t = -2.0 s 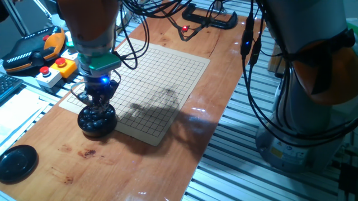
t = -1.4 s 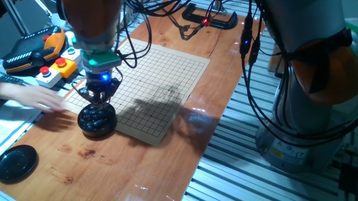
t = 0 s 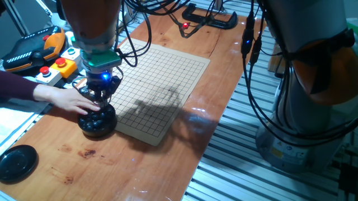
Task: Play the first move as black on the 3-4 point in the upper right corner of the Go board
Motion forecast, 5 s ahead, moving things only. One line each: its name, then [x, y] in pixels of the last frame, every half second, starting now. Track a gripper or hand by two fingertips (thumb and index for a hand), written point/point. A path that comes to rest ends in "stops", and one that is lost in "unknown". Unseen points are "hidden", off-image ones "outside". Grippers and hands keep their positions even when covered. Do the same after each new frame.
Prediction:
black Go stone: [102, 106] [102, 106] [103, 106] [104, 105] [104, 105] [105, 104] [106, 104] [106, 103] [107, 103] [110, 103] [114, 105]
human hand on the left: [91, 103]/[100, 108] [28, 86]/[36, 86] outside outside outside outside outside outside outside outside outside
gripper: [102, 103]/[103, 103] [103, 104]/[103, 104] [104, 104]/[104, 104] [105, 104]/[105, 104] [105, 103]/[105, 103] [106, 103]/[106, 103] [106, 103]/[106, 103] [106, 103]/[106, 103] [107, 102]/[107, 102] [109, 102]/[109, 102] [112, 103]/[112, 103]

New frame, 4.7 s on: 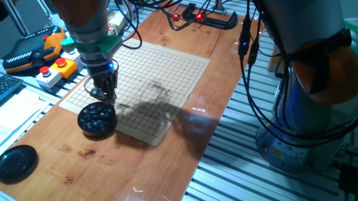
black Go stone: [111, 104] [115, 105] [119, 106] [124, 105] [130, 104] [137, 108] [141, 112] stops
gripper: [111, 103]/[111, 103] [113, 104]/[114, 104] [118, 104]/[118, 104] [124, 102]/[124, 102] [130, 102]/[130, 102] [136, 107]/[136, 107] [140, 111]/[140, 111] stops

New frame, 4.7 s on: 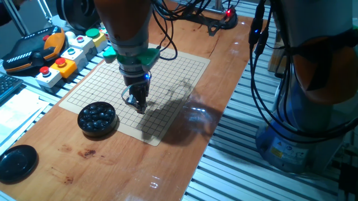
black Go stone: [141, 112] [142, 112] [144, 112] [144, 112] [145, 113] [149, 116] [150, 117] [150, 118] [150, 118] [150, 120] [150, 121]
human hand on the right: outside outside outside [176, 6]/[170, 7] [166, 16]/[160, 19] [116, 84]/[110, 92] [102, 101]/[96, 109] [110, 86]/[106, 89] [169, 44]/[164, 46] outside outside
gripper: [141, 111]/[141, 111] [141, 111]/[141, 111] [143, 111]/[143, 111] [143, 111]/[143, 111] [145, 112]/[145, 111] [149, 115]/[149, 115] [149, 116]/[149, 116] [149, 116]/[149, 116] [150, 117]/[150, 117] [150, 120]/[150, 119] [151, 121]/[151, 121]

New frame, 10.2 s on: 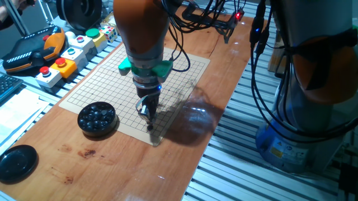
gripper: [150, 122]/[151, 120] [150, 127]/[150, 127] [149, 133]/[149, 133] [148, 133]/[148, 133] [148, 131]/[148, 131] [147, 132]/[147, 132] [147, 133]/[147, 133] [147, 131]/[147, 131] [147, 130]/[147, 130] [148, 128]/[148, 128] [148, 127]/[148, 127]

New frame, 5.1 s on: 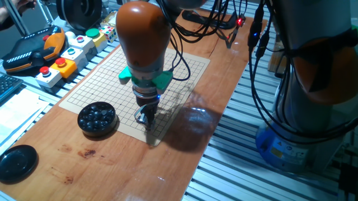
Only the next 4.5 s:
gripper: [149, 127]/[149, 127] [148, 126]/[148, 126] [150, 116]/[150, 116] [148, 104]/[148, 104] [148, 101]/[148, 101] stops

